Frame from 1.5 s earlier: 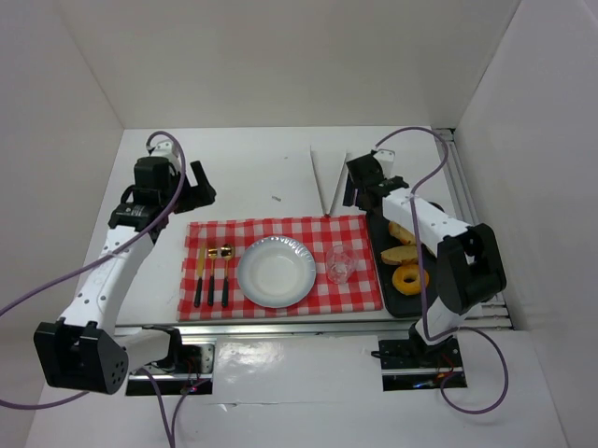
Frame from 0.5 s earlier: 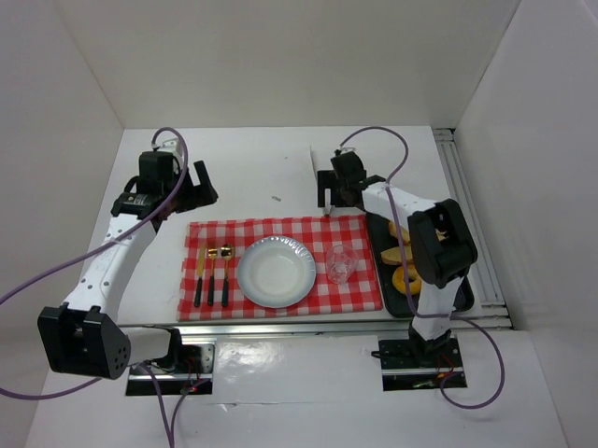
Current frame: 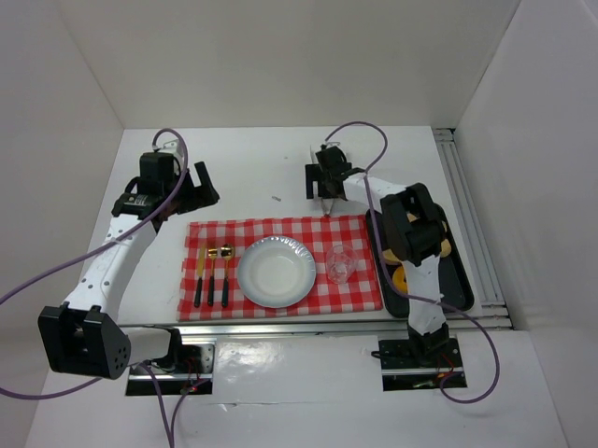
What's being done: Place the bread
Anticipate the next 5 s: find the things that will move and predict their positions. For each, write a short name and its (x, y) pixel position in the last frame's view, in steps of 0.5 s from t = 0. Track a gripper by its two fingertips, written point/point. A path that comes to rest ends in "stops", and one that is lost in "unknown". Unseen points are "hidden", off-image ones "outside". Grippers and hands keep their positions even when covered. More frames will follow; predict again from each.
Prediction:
metal tongs: (328, 181) (337, 169) (346, 157) (401, 230) (403, 239) (398, 235) (395, 236) (364, 226) (302, 263) (301, 271) (338, 256)
pale bagel: (406, 228) (406, 228) (406, 228) (406, 228) (406, 228) hidden hidden (332, 194) (270, 242) (266, 261) (268, 265)
robot's right gripper: (312, 194)/(338, 193) (318, 181)/(328, 181) (337, 159)/(346, 159) (395, 232)/(408, 235) (395, 245)/(412, 248) (390, 241)/(409, 243) (399, 243)/(400, 243) (382, 219)/(386, 219) (298, 272)/(300, 270) (290, 282)/(302, 273) (334, 232)/(347, 230)

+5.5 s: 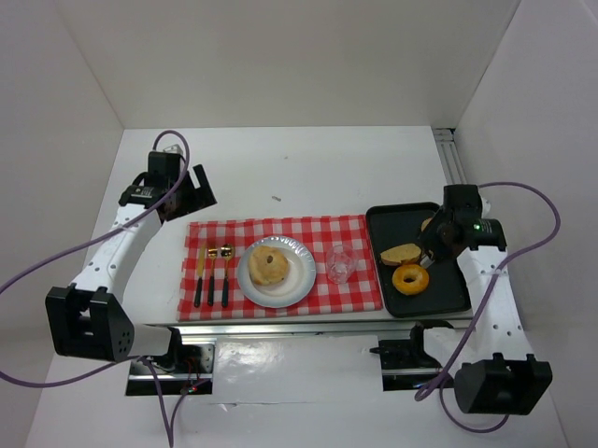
metal tongs: (435, 244) (432, 248) (428, 254) (420, 263) (415, 236) (369, 226) (327, 246) (327, 254) (336, 229) (338, 182) (338, 187)
bread slice: (401, 255) (401, 255) (401, 255) (401, 255) (389, 217) (326, 209) (279, 241) (289, 254) stops
robot's right gripper: (423, 243)/(436, 253) (409, 252)/(423, 263) (417, 255)/(432, 268) (411, 263)/(425, 276) (424, 247)/(426, 249) (359, 222)/(361, 222) (319, 258)/(321, 258) (319, 262)/(331, 260) (329, 232)/(345, 230) (332, 192)/(347, 192) (327, 167)/(354, 170)

